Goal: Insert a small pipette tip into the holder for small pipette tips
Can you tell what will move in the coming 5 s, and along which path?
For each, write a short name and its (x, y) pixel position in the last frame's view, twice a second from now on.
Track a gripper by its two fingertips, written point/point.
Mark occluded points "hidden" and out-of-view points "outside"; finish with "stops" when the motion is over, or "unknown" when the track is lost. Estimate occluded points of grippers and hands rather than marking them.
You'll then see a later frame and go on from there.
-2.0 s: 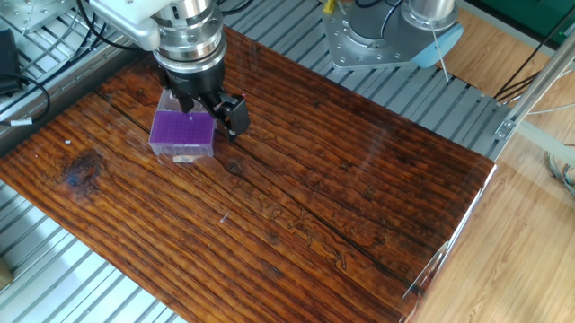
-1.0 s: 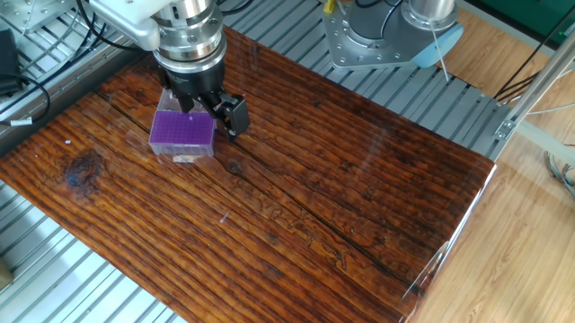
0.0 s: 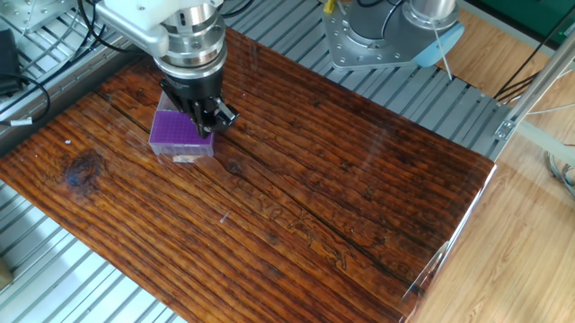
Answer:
gripper: (207, 132)/(206, 132) (205, 133)/(205, 132) (205, 133)/(205, 132) (209, 138)/(208, 138) (223, 152)/(222, 152) (235, 164)/(235, 164) (243, 171)/(242, 171) (241, 173)/(241, 173) (238, 170)/(238, 170) (232, 163)/(232, 163) (229, 162)/(229, 161)

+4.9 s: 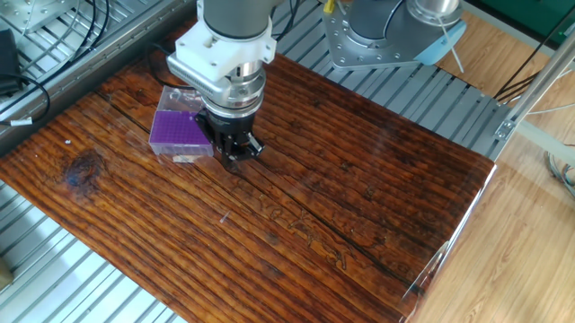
gripper: (230, 162)/(229, 162) (232, 161)/(232, 161) (235, 163)/(235, 162) (237, 161)/(236, 161) (234, 174)/(227, 170) (220, 200)/(211, 195) (222, 218)/(212, 211) (220, 223)/(210, 215) (222, 226)/(212, 218) (225, 227)/(216, 219) (219, 228)/(210, 221)

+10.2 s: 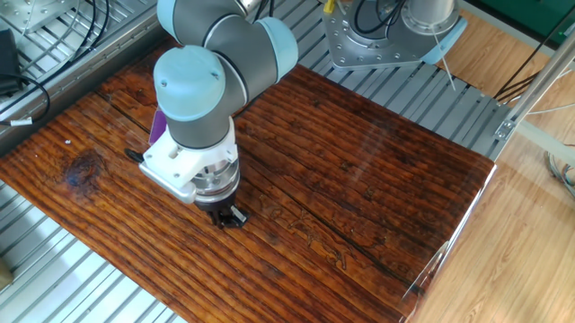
small clear pipette tip: hidden hidden hidden hidden hidden (233, 231) (240, 249) stops
gripper: (226, 228)/(218, 223) (226, 228)/(219, 223) (225, 226)/(221, 224) (223, 223)/(223, 223) (225, 219)/(225, 219) (214, 202)/(213, 202) (195, 185)/(194, 184) (201, 191)/(199, 190) (216, 219)/(213, 218) (228, 233)/(226, 232) (237, 244)/(236, 244)

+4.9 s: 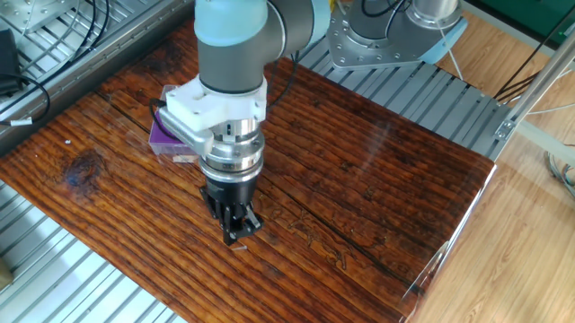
gripper: (232, 241)/(232, 240) (234, 243)/(232, 241) (236, 229)/(232, 226) (233, 225)/(229, 222) (236, 227)/(220, 215) (243, 233)/(229, 220) (251, 250)/(242, 238) (248, 256)/(240, 243) (242, 253)/(234, 240) (243, 253)/(236, 239) (246, 257)/(239, 244)

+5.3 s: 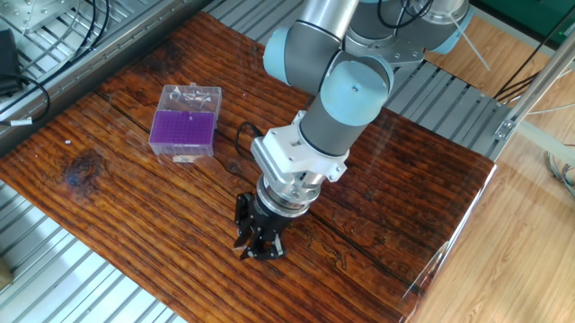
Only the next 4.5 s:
gripper: (246, 258)/(239, 245) (245, 253)/(239, 241) (245, 251)/(239, 239) (246, 248)/(240, 237) stops

